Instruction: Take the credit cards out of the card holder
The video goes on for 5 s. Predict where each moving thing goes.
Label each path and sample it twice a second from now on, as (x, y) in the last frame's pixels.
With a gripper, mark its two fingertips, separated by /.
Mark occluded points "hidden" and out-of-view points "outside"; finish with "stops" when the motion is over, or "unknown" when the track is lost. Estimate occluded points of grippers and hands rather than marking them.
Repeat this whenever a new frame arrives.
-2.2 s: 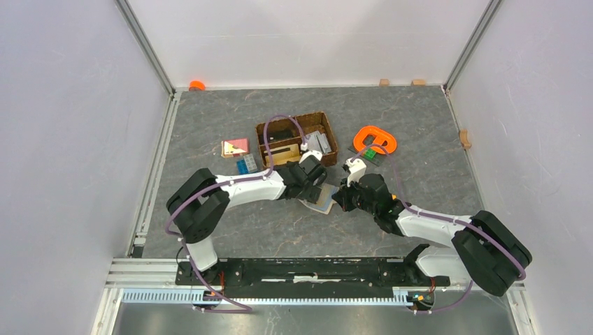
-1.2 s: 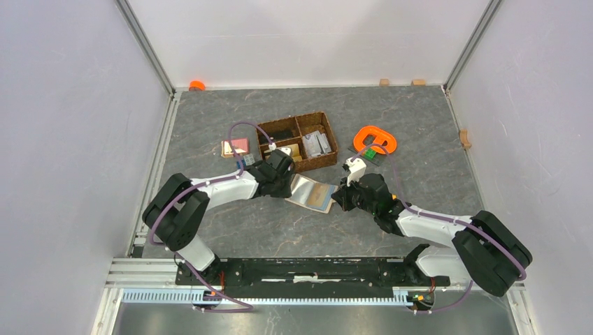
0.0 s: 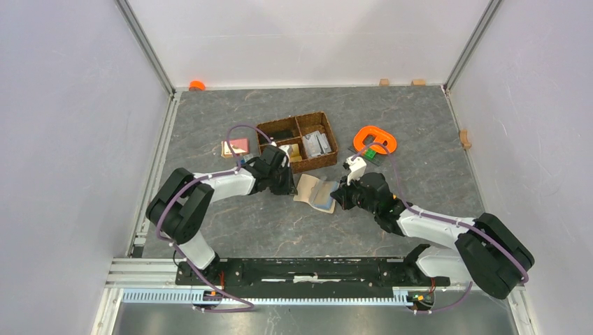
robot's left gripper: (297, 193)/(297, 193) (296, 193)/(296, 193) (304, 193)/(316, 198) (320, 205)/(321, 205) (308, 199)/(310, 200) (298, 194)/(300, 194) (312, 198)/(318, 199) (314, 199)/(322, 202) (318, 198)/(318, 198) stops
robot's right gripper: (332, 193)/(332, 193) (332, 192)/(332, 192) (332, 192)/(332, 192) (332, 193)/(332, 193) (332, 193)/(332, 193) (332, 193)/(332, 193) (332, 192)/(332, 192) (331, 191)/(331, 191) (332, 191)/(332, 191) (328, 193)/(343, 187) (322, 195)/(335, 190)

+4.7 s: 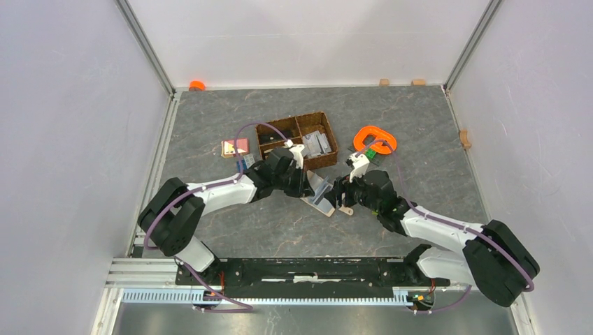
robot's left gripper: (313, 193)/(313, 193) (318, 197)/(318, 197) (323, 201)/(323, 201) (324, 205)/(328, 206) (303, 194)/(311, 194) (291, 190)/(307, 191) (297, 190)/(316, 193) (304, 190)/(323, 194) (306, 191)/(309, 192) (310, 194)/(314, 195) (315, 195)/(315, 195)
robot's right gripper: (325, 194)/(339, 187) (325, 196)/(338, 194) (327, 190)/(338, 192) (329, 193)/(329, 193) stops

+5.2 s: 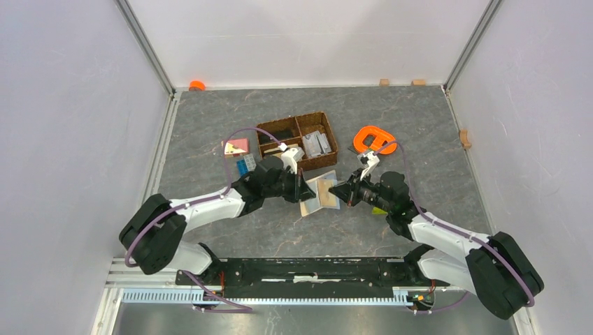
beige card holder: (320, 192) (319, 189) (320, 190) (316, 188) (320, 190) (324, 193) (325, 194) (326, 191) stops
robot's left gripper: (314, 194)/(314, 194) (315, 191)/(315, 191) (317, 194)/(317, 194) (312, 192)/(312, 192) (317, 197)/(317, 197) (319, 196)/(319, 196) (310, 188)/(311, 189) (282, 181)/(292, 180) (316, 192)/(317, 192) (322, 196)/(323, 196) (323, 195)/(324, 196)
robot's right gripper: (331, 188)/(331, 187) (330, 186)/(347, 178) (330, 188)/(344, 178) (330, 194)/(337, 182) (331, 198)/(334, 185) (332, 196)/(333, 191) (331, 191)/(332, 189) (335, 189)/(336, 188) (337, 187)/(338, 186) (334, 189)/(335, 188) (332, 191)/(332, 189)

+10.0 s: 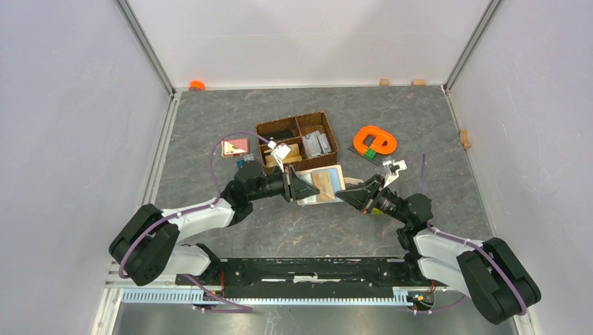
robot's left gripper: (318, 189)/(318, 189) (307, 185)/(314, 187) (313, 193)/(323, 197) (314, 196)/(324, 199) (312, 196)/(323, 199) (304, 191)/(317, 192) (315, 193)/(318, 194) (296, 190)/(300, 190) (289, 182)/(302, 184) (298, 186)/(310, 187) (307, 188)/(315, 189)

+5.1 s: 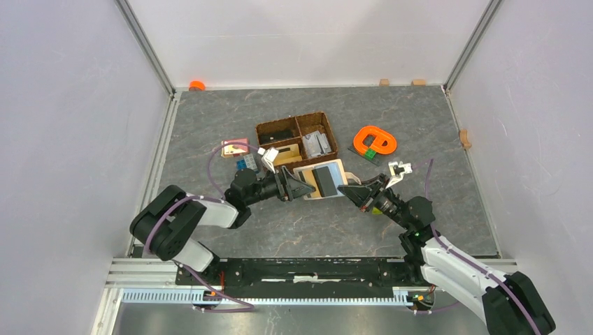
robot's left gripper: (309, 187)/(315, 188) (311, 185)/(311, 185) (311, 188)/(311, 188) (311, 188)/(311, 188) (315, 190)/(315, 190) (316, 190)/(316, 190) (317, 191)/(317, 191) (307, 187)/(313, 189) (295, 180)/(301, 185) (320, 197)/(324, 201) (320, 190)/(323, 193)
robot's right gripper: (339, 186)/(339, 185) (339, 184)/(340, 184) (335, 191)/(336, 189) (330, 198)/(336, 188) (330, 199)/(336, 187) (333, 194)/(338, 186) (336, 190)/(337, 189) (336, 190)/(337, 189) (337, 190)/(338, 189) (336, 191)/(337, 190) (334, 193)/(335, 192)

